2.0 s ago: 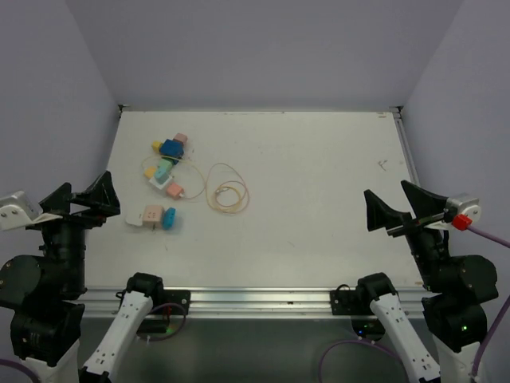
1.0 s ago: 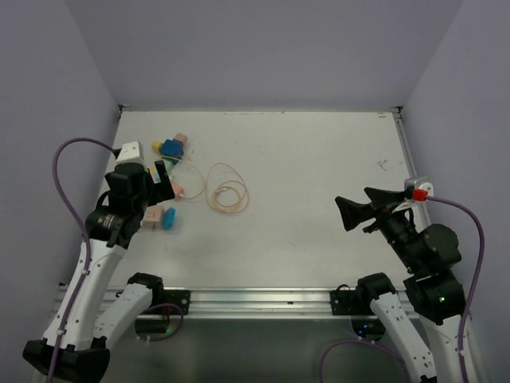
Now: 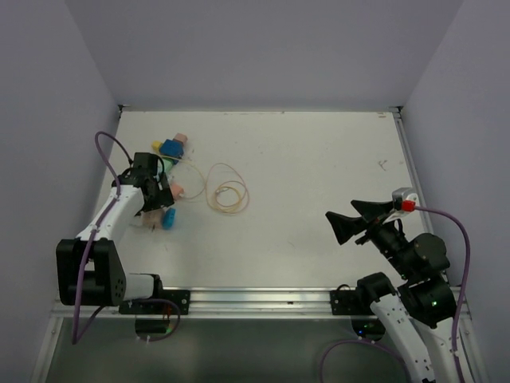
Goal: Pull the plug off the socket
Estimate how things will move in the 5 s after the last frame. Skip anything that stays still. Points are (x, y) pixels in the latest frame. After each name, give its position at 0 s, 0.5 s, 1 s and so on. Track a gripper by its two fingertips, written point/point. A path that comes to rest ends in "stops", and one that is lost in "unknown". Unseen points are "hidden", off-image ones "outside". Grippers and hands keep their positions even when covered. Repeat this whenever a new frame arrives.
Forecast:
blue plug: (169, 219) (173, 217) (185, 210) (193, 203) (193, 201) (194, 200) (198, 200) (205, 201) (205, 200) (230, 201) (245, 200)
pink cube socket: (153, 216) (158, 216) (171, 215) (181, 213) (182, 211) (183, 211) (188, 211) (195, 211) (196, 211) (219, 211) (235, 210)
white plug: (135, 218) (140, 218) (155, 222) (171, 227) (177, 227) (177, 227) (185, 228) (195, 229) (196, 228) (212, 228) (221, 225)
robot's left gripper: (141, 213)/(165, 205) (144, 216)/(167, 209) (159, 219)/(179, 211) (179, 219)/(199, 211) (168, 206)/(194, 200) (168, 208)/(193, 209) (179, 214)/(198, 213) (184, 216)/(206, 211) (189, 215)/(204, 213) (207, 212)/(223, 215) (226, 206)/(239, 214)
robot's right gripper: (328, 211)/(351, 200) (328, 211)/(352, 200) (328, 211)/(351, 201) (327, 212)/(351, 201) (327, 212)/(351, 201) (327, 212)/(350, 202) (326, 213)/(349, 202) (325, 213)/(347, 203) (319, 215)/(340, 205) (302, 217)/(319, 211) (284, 205)/(299, 208)

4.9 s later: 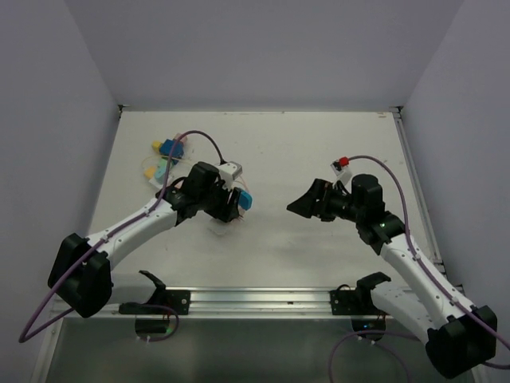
blue plug: (245, 199) (249, 201) (248, 200) (247, 197) (252, 193) (262, 190) (280, 181) (299, 172) (292, 163) (290, 164) (291, 167)
pink cube socket: (234, 210) (237, 211) (237, 210) (236, 208) (241, 205) (248, 202) (243, 206) (237, 210) stops
white plug: (221, 225) (223, 227) (223, 227) (220, 224) (225, 221) (232, 218) (227, 222) (222, 226) stops
robot's left gripper: (225, 207)/(238, 215) (230, 208)/(241, 218) (229, 207)/(241, 216) (226, 203)/(239, 213) (230, 199)/(242, 209) (238, 196)/(250, 207) (231, 211)/(243, 221) (227, 208)/(240, 218) stops
robot's right gripper: (288, 207)/(303, 209) (254, 201)/(268, 201) (243, 199)/(255, 198) (247, 195)/(250, 195) (256, 190)/(258, 191) (266, 186)/(269, 187) (300, 168)/(303, 170) (312, 162)/(315, 164) (293, 160)/(296, 162) (288, 160)/(298, 168) (296, 161)/(313, 172)

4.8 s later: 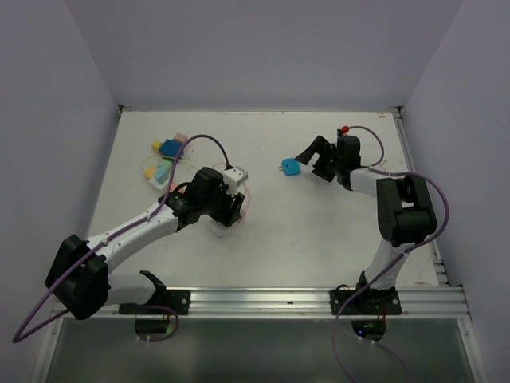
pink cube socket: (235, 211) (237, 211) (238, 211) (240, 211) (244, 210) (252, 206) (260, 202) (267, 200) (270, 200) stops
white plug: (221, 227) (222, 227) (223, 227) (224, 228) (228, 226) (236, 220) (244, 214) (249, 210) (252, 209) stops
robot's left gripper: (226, 207)/(239, 217) (228, 206)/(240, 216) (229, 206)/(241, 216) (230, 206)/(242, 217) (231, 206)/(243, 217) (226, 198)/(242, 212) (218, 189)/(240, 196) (235, 211)/(248, 212) (247, 210)/(249, 210) (249, 215)/(250, 215) (253, 213)/(253, 214)
robot's right gripper: (296, 159)/(313, 170) (267, 177)/(283, 183) (240, 204)/(255, 206) (235, 209)/(249, 211) (236, 210)/(244, 211) (237, 205)/(245, 205) (257, 203)/(264, 204) (272, 199)/(279, 200) (276, 199)/(280, 201) (278, 200)/(282, 199) (280, 194)/(282, 193)

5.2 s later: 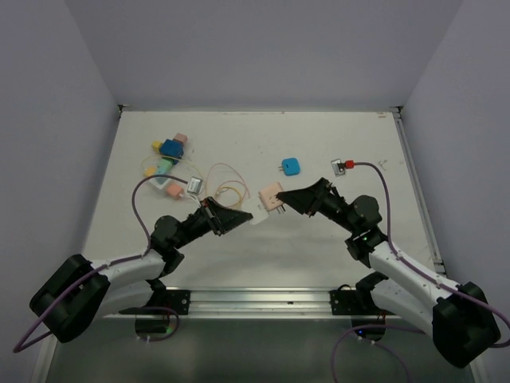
pink cube socket: (272, 196) (269, 195) (267, 196) (268, 196) (279, 175) (290, 177) (300, 182) (308, 186) (312, 186) (321, 180) hidden
white plug: (255, 211) (253, 211) (252, 213) (249, 216) (245, 216) (257, 208) (273, 196) (283, 188) stops
robot's left gripper: (252, 214)/(252, 215) (250, 215)/(250, 216) (249, 217)/(250, 218) (245, 220)/(245, 221) (240, 220)/(240, 221) (260, 203)/(261, 202) (280, 193)/(281, 192) (280, 189)/(284, 187) (266, 186)/(281, 178) (223, 162)/(248, 158) (159, 174)/(190, 170)
robot's right gripper: (278, 194)/(280, 194) (274, 194)/(277, 192) (271, 195)/(275, 191) (272, 197)/(276, 194) (284, 174)/(291, 171) (304, 178)/(314, 174) (307, 185)/(318, 182) (307, 187)/(319, 184) (312, 186)/(326, 185) (320, 175)/(337, 176) (315, 154)/(331, 152)

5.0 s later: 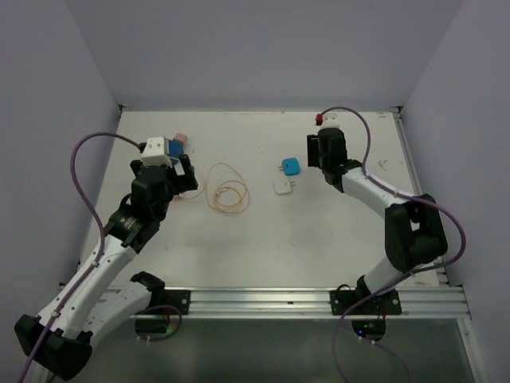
salmon charger plug: (175, 191) (175, 191) (175, 191) (175, 191) (175, 191) (175, 191) (175, 192) (178, 195) (203, 215) (229, 234) (234, 236)
yellow cable: (214, 189) (214, 189) (214, 189) (214, 189) (214, 189) (214, 189) (214, 189) (217, 191) (238, 202) (260, 212) (263, 214)
pink cable: (226, 189) (226, 189) (226, 189) (226, 189) (226, 189) (226, 189) (226, 189) (228, 192) (246, 210) (263, 229) (265, 231)
robot's left gripper: (161, 171)/(191, 168) (155, 179)/(185, 176) (153, 179)/(184, 175) (153, 180)/(184, 176) (151, 185)/(179, 178) (153, 191)/(175, 176) (155, 188)/(174, 172) (158, 189)/(170, 178) (180, 202)/(196, 196) (223, 216)/(240, 221) (225, 211)/(249, 217)
robot's right gripper: (315, 154)/(331, 153) (309, 149)/(324, 147) (305, 150)/(326, 148) (312, 130)/(340, 129) (314, 173)/(339, 169) (307, 189)/(330, 183) (304, 192)/(327, 185) (304, 192)/(327, 185) (302, 193)/(325, 185) (299, 197)/(320, 189) (298, 198)/(320, 190)

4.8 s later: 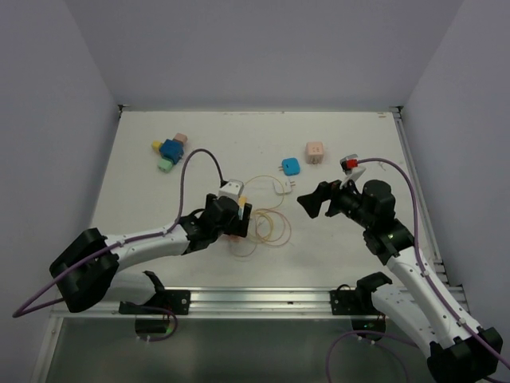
white cube socket with teal plug: (237, 219) (237, 219) (237, 219) (241, 222) (245, 222) (248, 222) (244, 222) (248, 219) (253, 215) (250, 234) (232, 220)
yellow charger plug: (241, 202) (241, 202) (241, 202) (248, 205) (253, 207) (256, 207) (252, 209) (253, 205) (255, 199) (273, 161) (287, 124)
salmon charger plug: (233, 236) (234, 236) (234, 236) (233, 238) (236, 239) (237, 239) (236, 238) (244, 237) (250, 233) (243, 251) (225, 237)
yellow cable: (263, 214) (263, 214) (263, 214) (268, 220) (272, 227) (273, 230) (273, 230) (272, 227) (272, 223) (279, 214) (293, 183)
pink cable: (265, 231) (265, 231) (265, 231) (267, 237) (270, 243) (270, 244) (271, 245) (273, 244) (274, 242) (274, 250) (272, 251)
robot's left gripper: (223, 215)/(247, 222) (223, 212)/(247, 216) (226, 214)/(244, 217) (232, 214)/(248, 222) (237, 216)/(252, 224) (239, 217)/(254, 226) (236, 219)/(251, 226) (238, 222)/(252, 227) (243, 216)/(258, 221) (238, 240)/(252, 247) (227, 215)/(243, 220)
robot's right gripper: (299, 198)/(320, 189) (298, 200)/(319, 191) (297, 201)/(318, 192) (281, 206)/(296, 203) (262, 205)/(274, 209) (253, 206)/(262, 211) (252, 204)/(256, 206) (254, 200)/(257, 202) (258, 191)/(262, 192) (286, 143)/(290, 145) (287, 125)/(292, 126)

